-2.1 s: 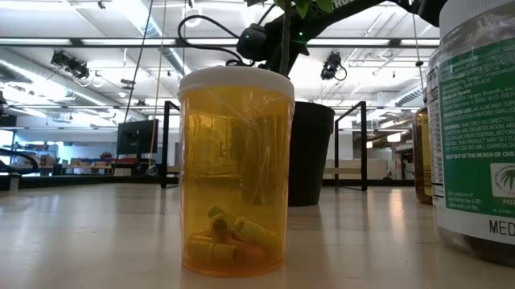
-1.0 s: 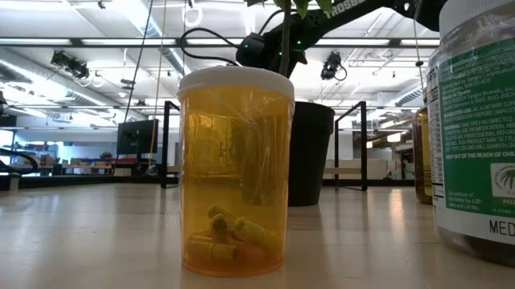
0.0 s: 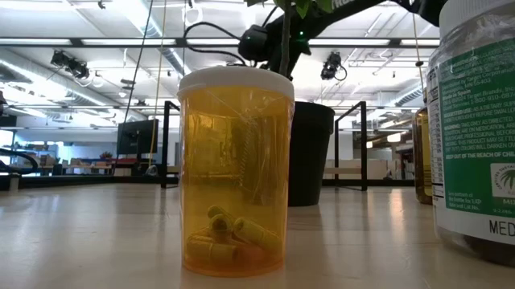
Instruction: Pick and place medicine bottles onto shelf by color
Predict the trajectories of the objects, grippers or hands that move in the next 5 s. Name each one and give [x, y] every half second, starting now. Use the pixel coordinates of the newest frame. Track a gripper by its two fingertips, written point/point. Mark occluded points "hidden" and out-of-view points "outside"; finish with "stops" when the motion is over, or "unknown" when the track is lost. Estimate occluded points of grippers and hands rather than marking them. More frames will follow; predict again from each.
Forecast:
robot's right gripper: [242, 126]/[256, 133] [267, 105]/[280, 111] [297, 71]/[309, 77] [341, 46]/[349, 54] [370, 22]/[378, 33] [422, 27]/[429, 44] [467, 25]/[465, 49] [497, 30]/[481, 59] [489, 53]/[463, 73] [465, 79]/[442, 92] [459, 105]/[444, 117]

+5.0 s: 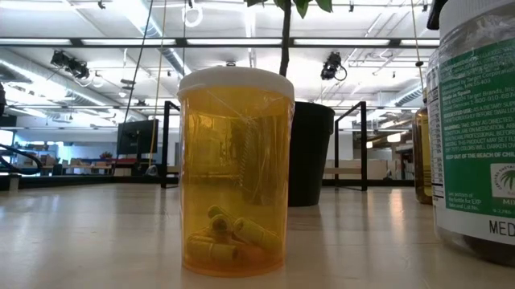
amber vitamin bottle with yellow label: [442, 147] [439, 146] [434, 131] [415, 63] [361, 42] [315, 76] hidden hidden hidden hidden hidden
robot's left gripper: outside outside outside outside outside outside outside [212, 18]/[215, 9] [213, 16]/[217, 8] [213, 16]/[217, 7] [215, 13]/[220, 3]
robot's right gripper: [459, 105]/[444, 117] [452, 102]/[441, 112] [447, 90]/[439, 99] [421, 18]/[420, 28] [359, 3]/[366, 12] [312, 63]/[319, 69] [292, 100]/[299, 103] [285, 119]/[293, 121] [284, 119]/[293, 123] [285, 104]/[295, 108] [315, 74]/[323, 82]

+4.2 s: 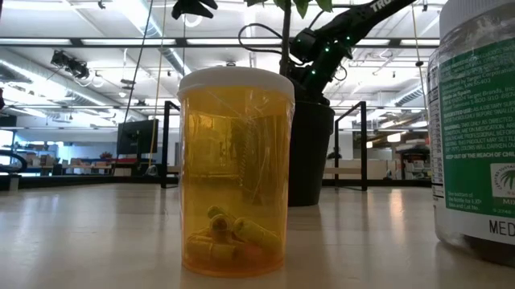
robot's left gripper: [213, 17]/[217, 8] [214, 14]/[218, 5] [216, 12]/[221, 1] [223, 4]/outside outside outside outside outside outside outside outside
robot's right gripper: [284, 119]/[294, 122] [294, 90]/[304, 96] [322, 59]/[331, 68] [350, 32]/[358, 43] outside/[378, 14] [390, 6]/[392, 26] [456, 32]/[449, 63] outside/[506, 56] outside outside outside

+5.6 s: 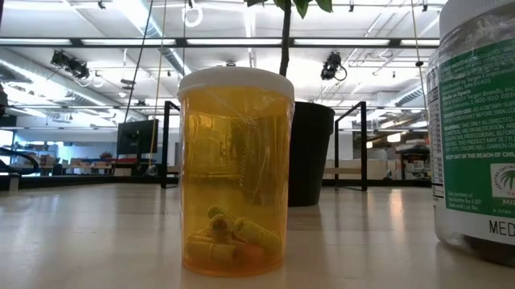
small white bottle: hidden hidden hidden hidden hidden [427, 38] [372, 41] [325, 64] [294, 94] hidden hidden
robot's left gripper: outside outside outside outside outside outside outside outside [213, 4]/outside [199, 18]/[206, 11] [198, 19]/[205, 12]
robot's right gripper: outside outside outside outside outside [432, 9]/[432, 23] [366, 16]/[372, 26] [316, 44]/[321, 53] [288, 79]/[290, 85] [278, 103]/[282, 109] [281, 123]/[286, 129]

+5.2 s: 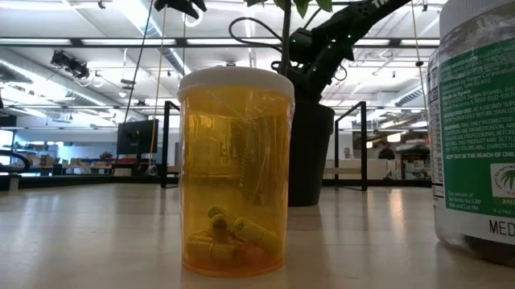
robot's left gripper: [198, 18]/[205, 11] [198, 18]/[205, 11] [198, 18]/[205, 11] [197, 20]/[204, 13] [197, 20]/[204, 13] [193, 13]/[200, 5] [196, 7]/outside outside outside outside outside
robot's right gripper: [279, 123]/[285, 128] [279, 123]/[285, 128] [279, 125]/[285, 131] [279, 129]/[286, 134] [280, 123]/[289, 130] [293, 90]/[302, 100] [314, 39]/[323, 55] outside/[366, 6] outside outside outside

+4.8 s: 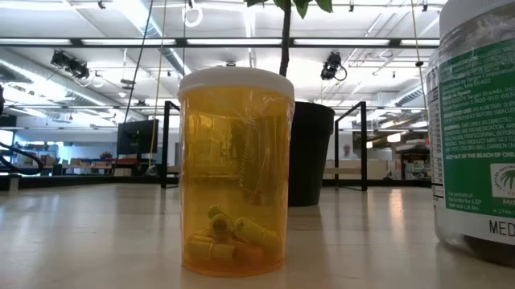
large clear jar with green label: [494, 131] [494, 131] [494, 131] [494, 131] [494, 131] [493, 131] [492, 130] [490, 130] [488, 126] [497, 124] [506, 128]
robot's right gripper: outside outside outside outside outside/[454, 20] outside/[439, 23] outside/[443, 36] outside/[444, 61] outside/[450, 50] outside outside

